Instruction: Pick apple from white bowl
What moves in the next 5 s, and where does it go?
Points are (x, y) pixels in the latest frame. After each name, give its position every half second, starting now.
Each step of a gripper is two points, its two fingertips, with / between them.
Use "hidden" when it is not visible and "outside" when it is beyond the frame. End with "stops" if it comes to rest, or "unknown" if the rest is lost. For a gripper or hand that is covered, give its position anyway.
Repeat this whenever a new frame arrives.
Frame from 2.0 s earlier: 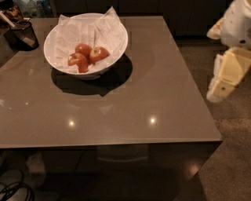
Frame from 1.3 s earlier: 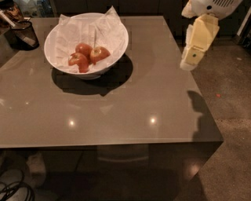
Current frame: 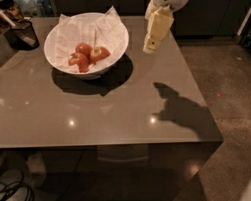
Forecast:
robot gripper: (148, 51)/(147, 17) (138, 48)/(137, 12) (134, 47)/(133, 5) (128, 44)/(127, 1) (117, 40)/(117, 1) (109, 38)/(109, 3) (105, 38)/(105, 8) (104, 40)/(104, 15) (104, 46)/(105, 21) (104, 50)/(105, 27) (104, 53)/(105, 30)

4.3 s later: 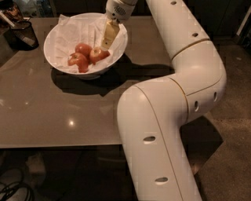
red apple: (100, 57) (100, 57) (100, 57) (100, 57) (100, 57) (100, 57) (100, 57) (100, 56) (99, 56) (98, 55) (98, 51)
robot gripper: (104, 49)/(105, 26) (104, 52)/(105, 29) (103, 54)/(105, 32) (101, 57)/(103, 35) (99, 60)/(101, 38) (100, 62)/(101, 41) (100, 64)/(101, 43) (99, 65)/(100, 45) (98, 64)/(99, 45) (96, 63)/(99, 46) (96, 60)/(99, 42)

